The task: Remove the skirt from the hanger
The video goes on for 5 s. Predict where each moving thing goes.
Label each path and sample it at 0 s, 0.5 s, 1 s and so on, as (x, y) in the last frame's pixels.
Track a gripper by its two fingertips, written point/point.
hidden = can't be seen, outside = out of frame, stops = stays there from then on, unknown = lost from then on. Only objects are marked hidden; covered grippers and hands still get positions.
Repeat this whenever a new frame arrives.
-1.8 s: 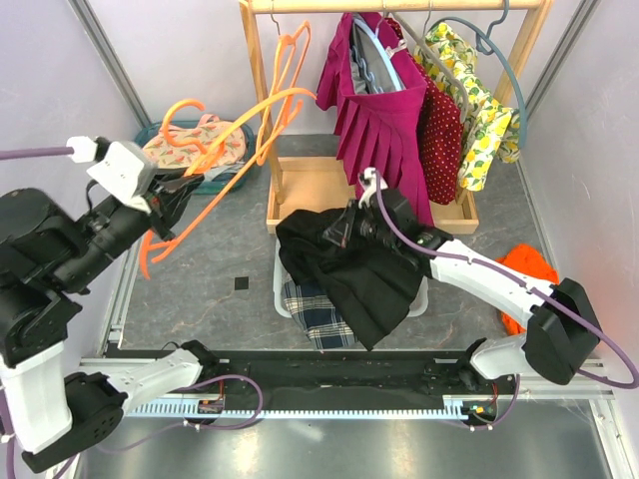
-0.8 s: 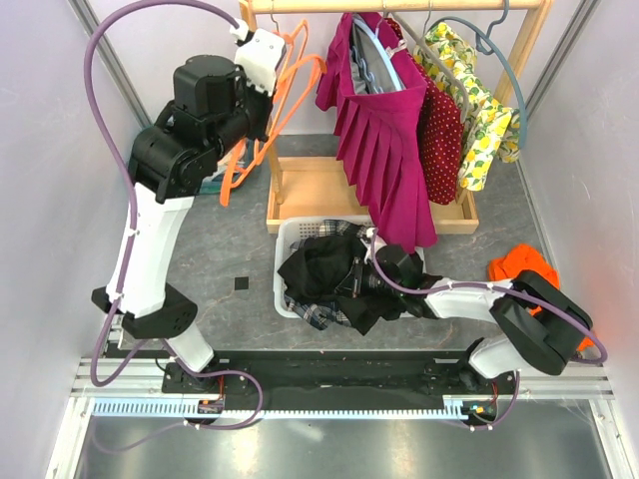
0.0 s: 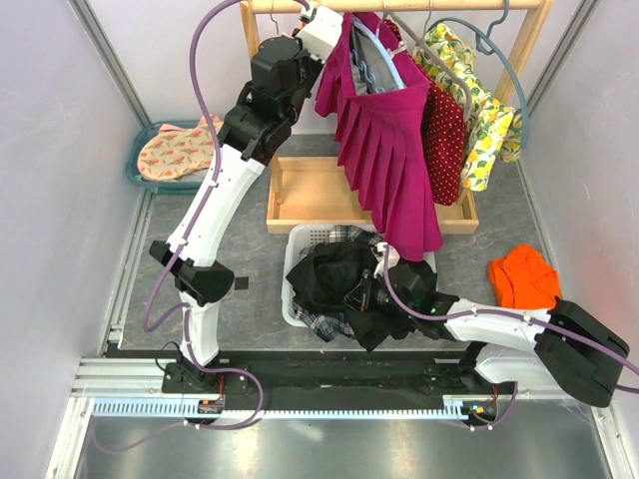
thick orange hanger: (280, 88) (281, 80) (278, 80) (284, 77) (295, 75) (300, 75) (301, 77) (306, 76) (308, 76) (301, 74) (293, 69)
magenta pleated skirt: (382, 128) (382, 128) (382, 127) (382, 128) (382, 128) (381, 128) (375, 128) (381, 129) (404, 160) (420, 217) (410, 236)
light blue hanger: (381, 68) (381, 68) (381, 68) (381, 68) (381, 68) (380, 68) (375, 68) (380, 69) (409, 104) (428, 172) (415, 191)
red polka-dot skirt: (430, 119) (430, 119) (430, 119) (430, 119) (430, 119) (429, 118) (424, 118) (426, 117) (422, 113) (409, 107) (407, 105)
robot's left gripper: (296, 55)/(300, 57) (270, 60)/(301, 77) (232, 56)/(279, 75) (211, 78)/(262, 96) (219, 103)/(266, 123) (222, 107)/(268, 127) (223, 110)/(269, 130) (218, 113)/(265, 133) (231, 118)/(275, 142) (294, 128)/(311, 158) (338, 152)/(340, 164)
robot's right gripper: (345, 301)/(345, 301) (345, 297)/(352, 296) (325, 229)/(351, 220) (355, 58)/(401, 51) (387, 43)/(427, 38) (365, 55)/(397, 49) (374, 61)/(376, 61) (376, 56)/(379, 55) (413, 91)/(416, 91) (449, 184)/(451, 182) (426, 195)/(428, 194)

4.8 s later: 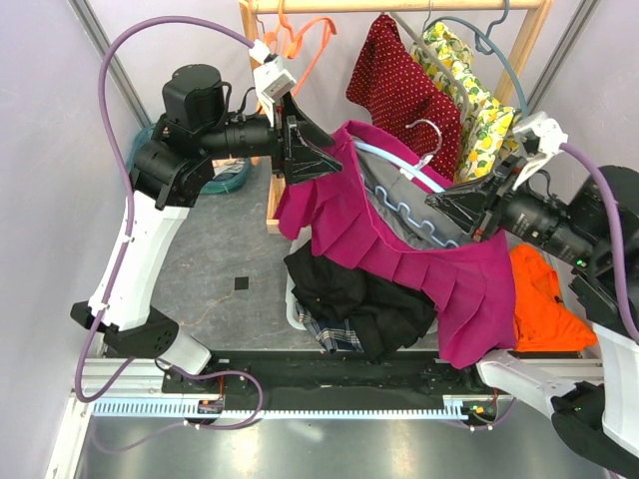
thick orange hanger: (295, 70) (291, 69) (289, 69) (288, 73) (294, 75) (301, 76) (305, 76) (304, 76) (301, 76) (304, 76) (306, 76)
magenta pleated skirt: (411, 235) (409, 238) (406, 242) (403, 245) (402, 246) (401, 247) (401, 247) (385, 239) (352, 245) (363, 247) (365, 241)
light blue hanger: (416, 190) (413, 194) (409, 198) (405, 201) (404, 202) (405, 204) (407, 205) (392, 205) (387, 211) (450, 239) (481, 264)
robot's left gripper: (334, 142)/(341, 166) (342, 154)/(344, 165) (351, 158)/(351, 158) (346, 153)/(348, 158) (328, 140)/(341, 168) (333, 138)/(342, 162) (338, 152)/(338, 152) (340, 149)/(340, 149) (357, 179)/(357, 179) (331, 176)/(331, 176) (313, 149)/(313, 149)
robot's right gripper: (430, 194)/(432, 192) (423, 199)/(425, 197) (420, 202)/(422, 200) (413, 206)/(415, 204) (415, 206)/(416, 205) (418, 208)/(419, 207) (418, 209)/(420, 207) (397, 197)/(399, 196) (336, 188)/(337, 186) (443, 217)/(444, 215) (499, 266)/(501, 264)

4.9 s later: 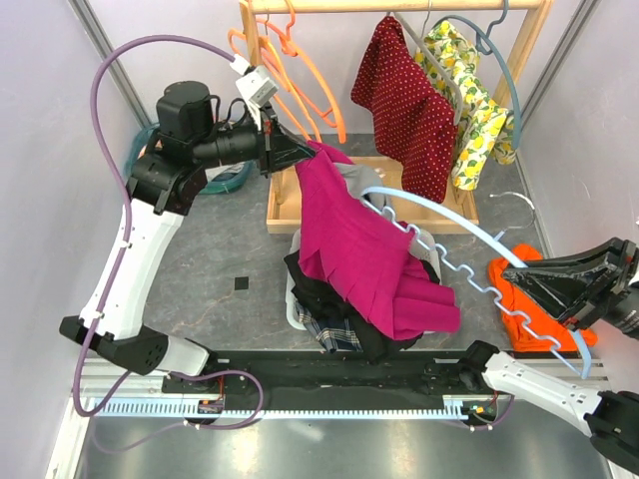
magenta pleated skirt: (367, 244) (355, 231) (357, 253) (358, 275) stops
light blue hanger: (479, 263) (488, 255) (468, 195) (417, 159) (394, 140) (381, 113) (359, 100) (341, 91) (333, 77) (327, 76) (311, 76)
robot's left gripper: (313, 151)/(313, 151) (310, 137)/(310, 137) (338, 190)/(338, 190) (366, 255)/(366, 255) (346, 258)/(351, 278) (348, 242)/(358, 276) (335, 205)/(355, 243) (311, 172)/(336, 217) (256, 143)/(291, 190) (213, 111)/(262, 158) (203, 105)/(254, 150)
robot's right gripper: (501, 264)/(503, 262) (527, 256)/(529, 254) (471, 177)/(474, 176) (427, 142)/(430, 141) (389, 121)/(392, 121) (387, 81)/(390, 81) (359, 78)/(362, 78) (337, 71)/(340, 70) (327, 48)/(330, 48) (323, 49)/(325, 49) (307, 59)/(309, 58)

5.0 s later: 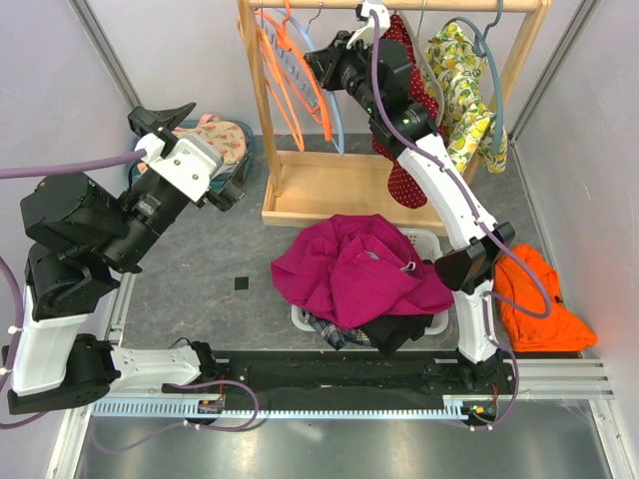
thick orange hanger: (301, 70) (286, 79) (281, 82) (272, 82) (258, 82) (258, 82) (261, 82) (270, 82) (275, 82) (277, 82) (281, 82)
thin orange hanger: (276, 80) (270, 86) (267, 88) (260, 88) (261, 85) (263, 84) (261, 85) (257, 87) (259, 88) (263, 88) (264, 88)
light blue hanger: (312, 76) (308, 85) (312, 85) (305, 80) (296, 78) (296, 79) (294, 80) (296, 81) (297, 83) (298, 85) (303, 85)
red polka-dot skirt: (407, 110) (406, 113) (401, 114) (401, 114) (397, 106) (396, 107) (395, 107) (390, 103) (393, 146) (397, 192) (392, 196)
grey hanger: (422, 66) (419, 69) (417, 70) (417, 70) (417, 70) (416, 71) (416, 72) (422, 77) (421, 107) (419, 137) (412, 143)
lemon-print skirt: (463, 100) (461, 101) (458, 102) (454, 105) (451, 106) (451, 106) (450, 106) (452, 106) (452, 103) (452, 100) (447, 103)
robot's left gripper: (203, 105)/(254, 150) (208, 105)/(258, 149) (224, 107)/(271, 150) (241, 117)/(284, 159) (277, 147)/(310, 187) (273, 148)/(307, 188) (267, 149)/(302, 189) (267, 149)/(301, 189) (297, 148)/(328, 187) (344, 165)/(368, 198) (362, 175)/(362, 175)
robot's right gripper: (307, 59)/(309, 58) (294, 66)/(296, 66) (306, 86)/(341, 77) (413, 22)/(457, 23) (394, 61)/(430, 60) (401, 70)/(435, 68) (415, 78)/(415, 78) (415, 69)/(415, 69) (432, 133)/(432, 133) (446, 168)/(446, 168) (441, 170)/(441, 170)

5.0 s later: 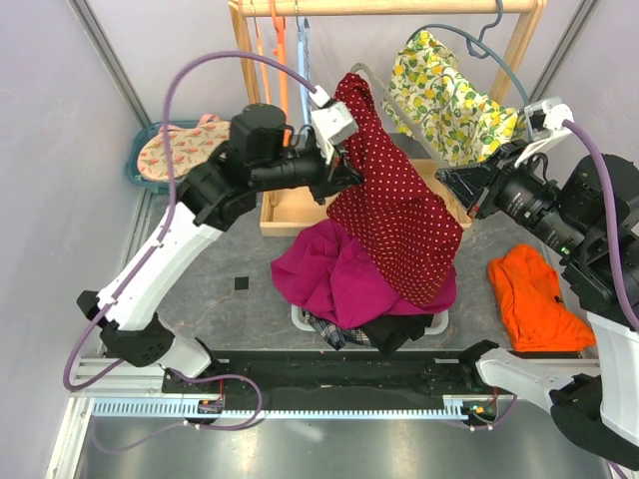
thick orange hanger: (281, 82) (283, 82) (284, 82) (285, 82) (285, 82) (278, 82) (268, 82) (261, 83) (258, 84) (259, 84) (265, 84)
red polka-dot skirt: (394, 198) (372, 180) (378, 190) (355, 180) (304, 169) (284, 209) (332, 249) (350, 269) (356, 277) stops
grey hanger: (411, 143) (421, 148) (433, 154) (439, 160) (443, 167) (443, 166) (439, 140) (414, 99) (392, 78) (372, 71) (345, 70)
robot's left gripper: (363, 178)/(363, 178) (316, 145)/(316, 145) (323, 168)/(323, 168) (262, 124)/(262, 124) (232, 84)/(232, 84) (278, 107)/(278, 107) (341, 157)/(341, 157) (390, 238)/(390, 238) (360, 252)/(370, 282) (360, 238)/(373, 275) (342, 213)/(357, 257)
robot's right gripper: (441, 170)/(441, 170) (447, 171)/(447, 171) (457, 172)/(457, 172) (459, 179)/(459, 179) (458, 190)/(458, 190) (454, 187)/(454, 187) (455, 157)/(455, 157) (430, 120)/(430, 120) (398, 80)/(398, 80) (381, 75)/(381, 75) (362, 75)/(362, 75)

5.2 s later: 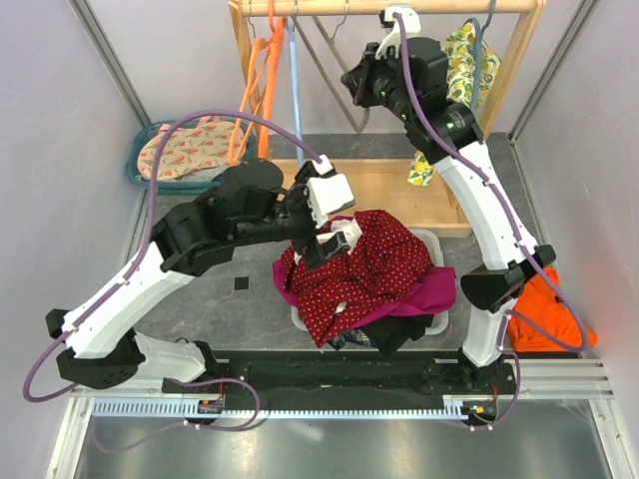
thick orange hanger: (269, 84) (295, 82) (291, 82) (290, 82) (288, 82) (285, 82) (281, 82) stops
thin orange hanger: (253, 92) (276, 88) (271, 88) (269, 88) (268, 88) (266, 88) stops
light blue hanger: (297, 88) (314, 86) (313, 86) (315, 86) (313, 86) (310, 87) (306, 88) (301, 88) stops
grey hanger: (334, 70) (352, 67) (360, 68) (354, 65) (354, 67) (352, 70) (344, 69) stops
lemon-print skirt: (455, 102) (454, 103) (448, 108) (449, 106) (449, 100) (448, 95) (436, 111) (432, 176) (425, 214) (423, 221) (401, 203)
teal hanger: (475, 76) (473, 76) (472, 78) (474, 77) (477, 73) (479, 70) (476, 80) (471, 137) (470, 170) (461, 182) (462, 192)
robot's left gripper: (332, 203)/(349, 247) (319, 194)/(339, 236) (316, 188)/(338, 230) (313, 187)/(335, 228) (310, 185)/(333, 225) (308, 185)/(331, 225) (311, 185)/(334, 224) (336, 166)/(359, 206) (345, 154)/(371, 190) (375, 183)/(375, 183) (334, 142)/(334, 142)
robot's right gripper: (347, 79)/(347, 79) (356, 96)/(382, 93) (467, 61)/(512, 69) (466, 96)/(501, 106) (488, 83)/(489, 84) (482, 69)/(483, 69) (489, 96)/(490, 96) (501, 181)/(502, 181) (514, 225)/(515, 225) (506, 226)/(506, 225) (489, 219)/(490, 219)

